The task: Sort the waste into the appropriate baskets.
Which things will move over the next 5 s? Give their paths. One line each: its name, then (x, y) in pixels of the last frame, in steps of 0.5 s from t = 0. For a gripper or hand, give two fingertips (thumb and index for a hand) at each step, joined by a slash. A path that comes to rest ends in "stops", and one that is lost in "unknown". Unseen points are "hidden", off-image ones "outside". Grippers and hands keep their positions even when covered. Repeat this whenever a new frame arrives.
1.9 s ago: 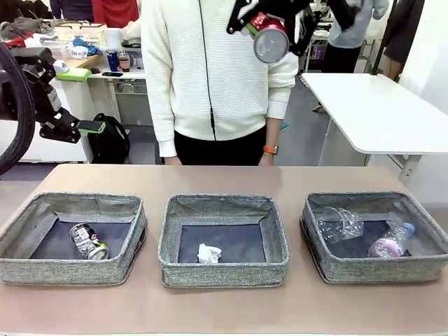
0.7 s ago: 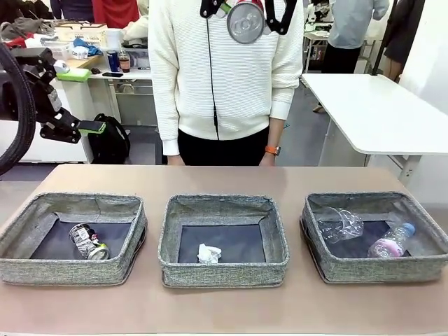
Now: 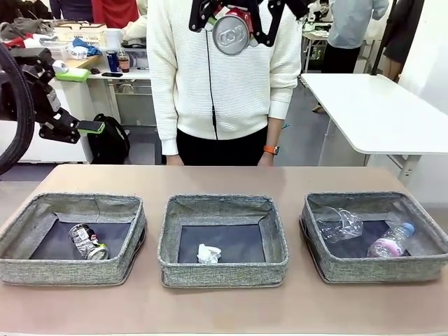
crushed red soda can: (233, 30) (233, 30) (233, 30) (233, 30) (233, 30) (233, 30) (233, 30) (230, 36) (200, 78) (162, 129) (124, 180)
hand on the left: (185, 175)/(179, 186) (184, 175)/(179, 186) (184, 175)/(178, 185) (192, 160)/(187, 165) (161, 157)/(135, 166) (146, 165)/(113, 176) (144, 167)/(111, 179) stops
robot's left gripper: (87, 79)/(102, 125) (87, 79)/(102, 125) (87, 79)/(102, 125) (87, 79)/(102, 125) (87, 79)/(102, 125) (87, 79)/(102, 125) (87, 79)/(102, 125) (86, 80)/(101, 126) outside outside outside
robot's right gripper: (231, 66)/(229, 65) (230, 66)/(229, 66) (230, 66)/(229, 66) (230, 66)/(229, 66) (230, 66)/(229, 66) (230, 66)/(229, 66) (230, 66)/(229, 66) (230, 67)/(228, 66) (177, 117)/(175, 117) (128, 169)/(126, 169) (127, 193)/(125, 193)

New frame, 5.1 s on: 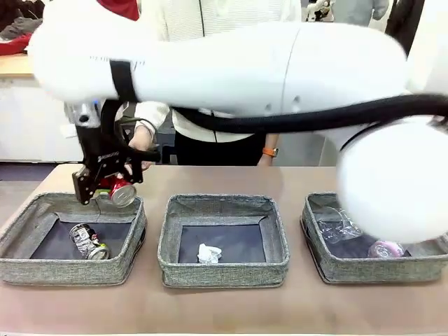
crushed red soda can: (117, 190) (106, 188) (95, 186) (106, 212) (108, 227) stops
crushed black and white can: (89, 242) (89, 242) (89, 242) (77, 247) (71, 249) stops
hand on the left: (142, 167)/(111, 178) (142, 167)/(110, 179) (141, 167)/(110, 179) (141, 167)/(110, 179) (141, 166)/(110, 178) (175, 163)/(163, 170) (167, 174)/(161, 184) (163, 177)/(156, 188) (171, 177)/(165, 188) (182, 177)/(177, 187) (187, 176)/(181, 186)
hand on the right: (255, 176)/(259, 187) (255, 176)/(259, 187) (255, 176)/(259, 187) (255, 176)/(258, 187) (253, 176)/(257, 186) (244, 175)/(247, 186) (239, 174)/(243, 185) (239, 174)/(242, 185) (247, 175)/(250, 186) (256, 176)/(259, 187) (259, 177)/(262, 187)
robot's left gripper: outside outside outside outside outside outside outside outside (24, 124)/(22, 164) (47, 97)/(52, 147) (67, 102)/(68, 152)
robot's right gripper: (122, 201)/(121, 201) (100, 187)/(99, 188) (111, 181)/(81, 196) (106, 183)/(71, 198) (110, 185)/(72, 200) (129, 155)/(88, 169) (197, 163)/(147, 164) (225, 188)/(176, 186) (283, 180)/(248, 148) (329, 159)/(325, 111) (356, 124)/(374, 73)

